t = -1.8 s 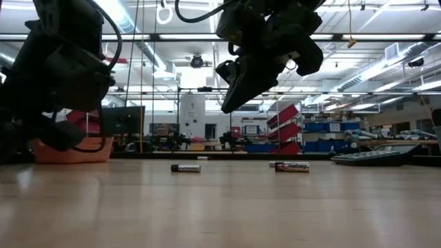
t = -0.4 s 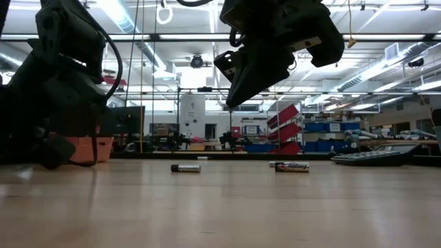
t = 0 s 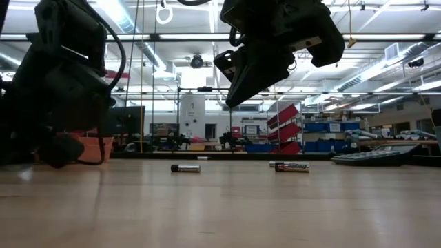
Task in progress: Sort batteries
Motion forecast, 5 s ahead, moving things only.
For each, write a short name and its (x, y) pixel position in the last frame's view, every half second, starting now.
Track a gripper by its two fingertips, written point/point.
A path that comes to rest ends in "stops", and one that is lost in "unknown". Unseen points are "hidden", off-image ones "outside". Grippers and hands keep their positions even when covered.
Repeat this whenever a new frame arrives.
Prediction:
black and silver battery: hidden (32, 165) (41, 165) (43, 166) (44, 166) (67, 161) (71, 165) stops
robot's left gripper: outside (28, 169)/(32, 172) (38, 164)/(44, 168) (45, 166)/(54, 173) (49, 170)/(55, 175) (66, 161)/(71, 164) (81, 140)/(86, 142) (137, 56)/(144, 54) (128, 58)/(132, 54) (115, 120)/(123, 115) (87, 132)/(90, 132)
robot's right gripper: (234, 101)/(234, 101) (233, 102)/(233, 102) (229, 102)/(229, 102) (228, 102)/(228, 102) (227, 101)/(227, 101) (228, 104)/(228, 104) (230, 108)/(230, 108) (249, 116)/(249, 116) (255, 115)/(255, 115) (253, 109)/(253, 109) (249, 108)/(249, 108)

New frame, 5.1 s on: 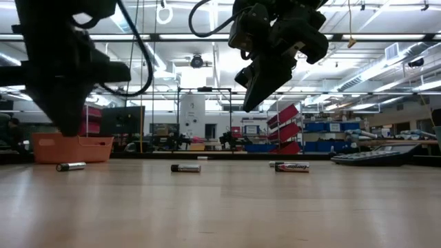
black and silver battery: (71, 167) (71, 167) (72, 167) (75, 166) (76, 138) (87, 74) (79, 97) (70, 120) (75, 122) (76, 121) hidden
robot's left gripper: (71, 134)/(75, 134) (64, 152)/(78, 153) (60, 169)/(76, 173) (68, 174)/(69, 175) (70, 138)/(71, 139) (87, 76)/(88, 76) (75, 109)/(75, 110) (67, 119)/(67, 119) (73, 120)/(73, 120) (73, 118)/(77, 119) (77, 116)/(83, 119)
robot's right gripper: (248, 107)/(248, 107) (248, 107)/(248, 107) (248, 107)/(248, 107) (248, 107)/(248, 107) (247, 107)/(247, 107) (250, 108)/(250, 108) (249, 108)/(249, 108) (254, 110)/(254, 110) (254, 116)/(254, 116) (245, 115)/(245, 115) (243, 115)/(243, 115)

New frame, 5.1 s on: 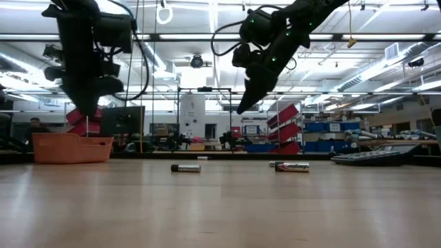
robot's left gripper: (85, 115)/(92, 117) (130, 85)/(135, 87) (124, 75)/(129, 78) (126, 74)/(131, 77) stops
robot's right gripper: (239, 113)/(239, 113) (213, 85)/(213, 85) (192, 103)/(192, 103) (190, 117)/(190, 117) (192, 129)/(192, 129) (207, 142)/(207, 142) (207, 149)/(207, 149) (207, 155)/(207, 155) (203, 151)/(203, 151) (205, 153)/(206, 153) (206, 154)/(206, 154)

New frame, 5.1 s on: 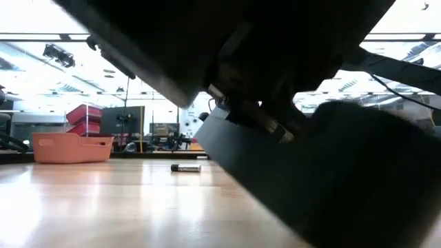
robot's left gripper: (128, 75)/(133, 78) (128, 75)/(133, 78) (132, 78)/(136, 81) (165, 83)/(167, 84) (192, 113)/(193, 115) (197, 144)/(197, 144) (207, 144)/(207, 144) (198, 146)/(199, 147) (200, 146)/(201, 147) (203, 157)/(203, 160) (197, 161)/(197, 162)
robot's right gripper: (206, 154)/(206, 154) (199, 143)/(199, 143) (213, 157)/(213, 157) (208, 142)/(209, 143) (230, 70)/(230, 71) (244, 23)/(244, 23) (241, 31)/(241, 31) (244, 49)/(244, 49) stops

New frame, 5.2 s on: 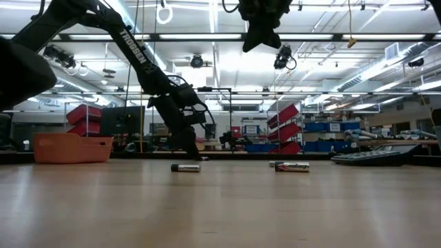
black and silver battery: (201, 158) (192, 133) (174, 86) (98, 99) (96, 102) (94, 105) (92, 106) hidden hidden hidden hidden
orange plastic basket: (73, 148) (73, 148) (73, 148) (73, 148) (73, 148) (73, 148) (73, 148) (72, 148) (72, 148) (68, 148) (62, 148)
robot's left gripper: (195, 162)/(195, 162) (192, 134)/(192, 134) (173, 87)/(173, 87) (97, 99)/(98, 99) (96, 104)/(96, 104) (97, 104)/(97, 104) (74, 111)/(74, 111) (60, 133)/(60, 133) (62, 132)/(62, 132) (45, 138)/(45, 138) (60, 131)/(60, 131)
robot's right gripper: (244, 49)/(244, 49) (245, 50)/(245, 50) (254, 76)/(254, 76) (251, 99)/(251, 99) (248, 97)/(248, 97) (248, 97)/(248, 97) (230, 89)/(230, 89) (214, 75)/(214, 75) stops

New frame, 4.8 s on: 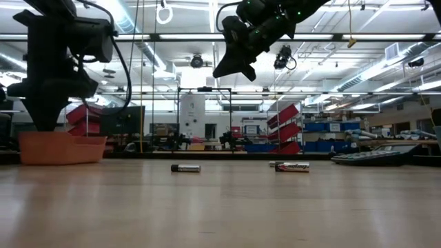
robot's left gripper: (46, 137)/(46, 137) (90, 109)/(90, 109) (103, 78)/(103, 78) (90, 70)/(90, 70) (53, 97)/(53, 97) (63, 116)/(63, 116) (60, 129)/(60, 129) (62, 141)/(62, 141) (68, 146)/(68, 146) (83, 141)/(83, 141) (83, 131)/(83, 131)
robot's right gripper: (213, 74)/(213, 74) (210, 62)/(210, 62) (187, 58)/(187, 58) (168, 77)/(168, 78) (174, 84)/(174, 84) (173, 85)/(173, 85) (173, 86)/(173, 86) (173, 86)/(173, 86) (174, 87)/(174, 87) (174, 87)/(174, 87) (178, 93)/(178, 93)

